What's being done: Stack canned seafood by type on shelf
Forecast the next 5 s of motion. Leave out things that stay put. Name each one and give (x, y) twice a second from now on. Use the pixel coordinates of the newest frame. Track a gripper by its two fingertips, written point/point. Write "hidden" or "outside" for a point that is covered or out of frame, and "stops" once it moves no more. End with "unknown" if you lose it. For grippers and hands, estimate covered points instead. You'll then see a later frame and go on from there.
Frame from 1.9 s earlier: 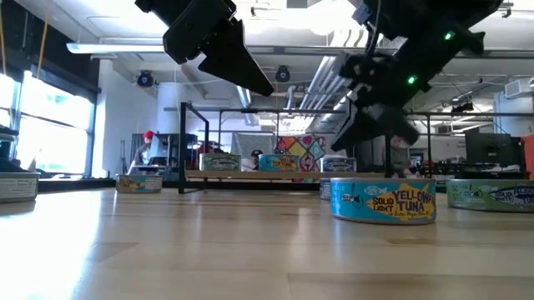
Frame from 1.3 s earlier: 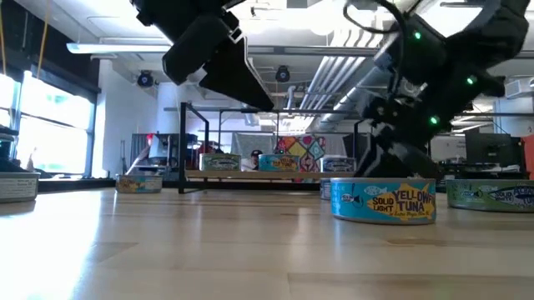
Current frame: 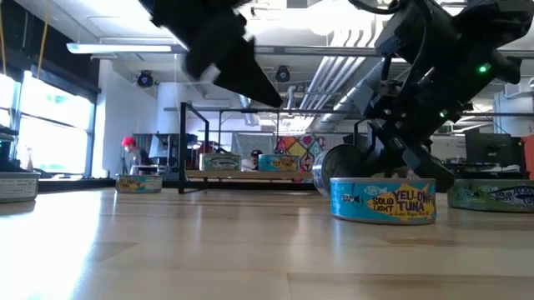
dark blue tuna can: (340, 171) (354, 171) (368, 171) (370, 164) (363, 152) (337, 90) (328, 81) (327, 79) (319, 81) (314, 82) (312, 82)
robot's left gripper: (279, 101)/(280, 106) (332, 133)/(342, 140) (342, 146)/(358, 153) (367, 167)/(375, 170) (356, 156)/(363, 154) (311, 88)/(310, 72) (310, 83)/(308, 65) (308, 86)/(307, 67) (305, 99)/(305, 79) (305, 96)/(304, 77) (302, 95)/(301, 75)
robot's right gripper: (355, 177)/(355, 177) (374, 157)/(374, 157) (409, 116)/(409, 116) (416, 105)/(416, 105) (439, 59)/(405, 56) (385, 92)/(367, 54) (349, 118)/(331, 87) (332, 107)/(316, 74) (331, 99)/(321, 75) (338, 107)/(325, 67) (322, 106)/(310, 71)

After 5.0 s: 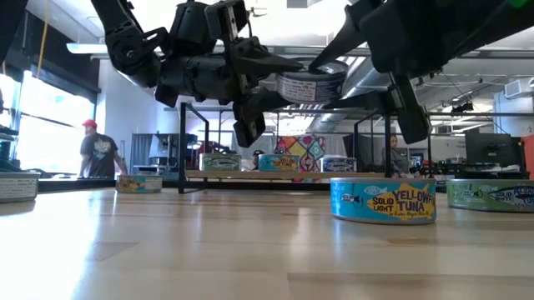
dark blue tuna can: (312, 82) (311, 83) (334, 109) (341, 135) (343, 157) (345, 163) stops
robot's left gripper: (302, 95)/(301, 75) (303, 108)/(301, 70) (301, 110)/(300, 79) (286, 36)/(290, 13) (249, 29)/(256, 14) (248, 29)/(255, 14) (248, 30)/(255, 15) (244, 39)/(250, 25) (247, 44)/(254, 31) (291, 66)/(301, 52) (322, 80)/(323, 88)
robot's right gripper: (322, 106)/(310, 71) (320, 98)/(315, 79) (350, 108)/(346, 89) (327, 142)/(327, 129) (343, 163)/(342, 153) (349, 172)/(348, 155) (352, 163)/(355, 146) (345, 154)/(346, 138) (403, 155)/(383, 138) (516, 95)/(486, 103) (520, 80)/(486, 103)

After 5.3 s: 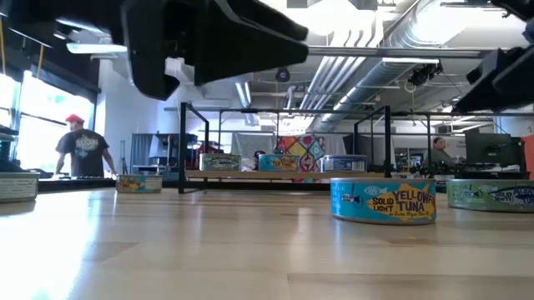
green tuna can: (495, 195) (495, 195) (495, 195) (461, 195) hidden hidden (243, 185) (257, 191) (262, 188) (255, 173) (247, 157)
robot's left gripper: (308, 37)/(308, 57) (320, 48)/(324, 45) (327, 75)/(331, 60) (326, 53)/(322, 59) (323, 57)/(327, 61) (254, 92)/(251, 95) (228, 165)/(222, 182) (231, 177)/(230, 184) (269, 164)/(268, 175) (266, 198)/(265, 199) (249, 147)/(249, 147)
robot's right gripper: (498, 88)/(461, 106) outside/(484, 103) (510, 179)/(484, 168) (479, 201)/(478, 200) (388, 182)/(388, 181) (292, 181)/(292, 181) (232, 158)/(232, 158) (242, 140)/(242, 140) (337, 78)/(337, 78) (369, 59)/(369, 59) (368, 52)/(368, 52)

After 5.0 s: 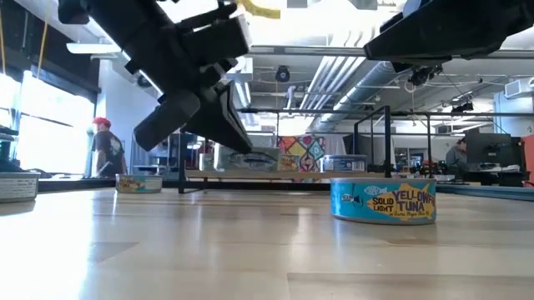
green tuna can: (247, 157) (238, 151) (230, 144) (226, 144) (225, 148) stops
robot's left gripper: (249, 147)/(249, 147) (248, 113)/(248, 113) (239, 120)/(239, 120) (234, 138)/(234, 138) (232, 140)/(232, 140) (234, 140)/(234, 140) (232, 141)/(232, 141) (232, 140)/(233, 142) (244, 116)/(248, 119) (297, 44)/(299, 47) (288, 42)/(290, 42)

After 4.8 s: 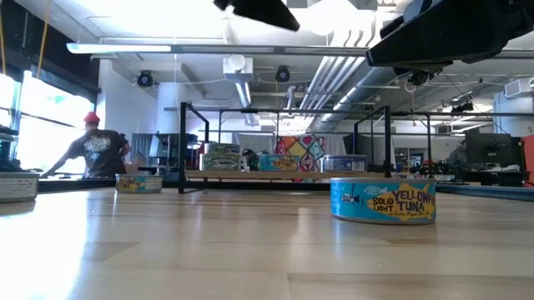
dark blue tuna can: hidden hidden hidden hidden hidden hidden (87, 199) (87, 199) (97, 199) (133, 193) (185, 181)
robot's left gripper: (297, 29)/(299, 31) (280, 54)/(282, 53) (282, 83)/(284, 81) (210, 123)/(207, 122) outside outside (137, 155)/(137, 155) (85, 109)/(84, 109) (57, 163)/(7, 180) (109, 188)/(108, 189) (202, 153)/(202, 153)
robot's right gripper: (370, 59)/(370, 59) (370, 59)/(370, 59) (339, 50)/(339, 50) (308, 66)/(308, 67) (298, 57)/(298, 57) (294, 58)/(294, 58) (296, 63)/(296, 63) (299, 71)/(299, 71) (298, 71)/(298, 71) (308, 15)/(308, 15) (312, 47)/(308, 51)

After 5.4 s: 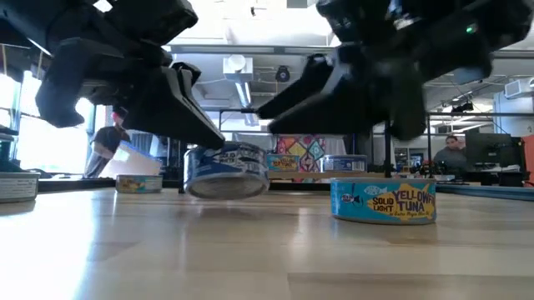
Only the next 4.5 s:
dark blue tuna can: (226, 171) (244, 156) (274, 146) (319, 98) (328, 122) (336, 142) (337, 146) (337, 146) (338, 146) (338, 151)
robot's left gripper: (223, 143)/(223, 143) (239, 126)/(239, 126) (240, 101)/(239, 104) (236, 95)/(236, 98) stops
robot's right gripper: (271, 130)/(259, 116) (249, 165)/(239, 139) (287, 145)/(281, 132) (319, 93)/(320, 86) (326, 134)/(327, 128) (330, 140)/(330, 134) (331, 142)/(333, 135) (331, 144)/(333, 136) (333, 148)/(335, 137) (334, 150)/(336, 139)

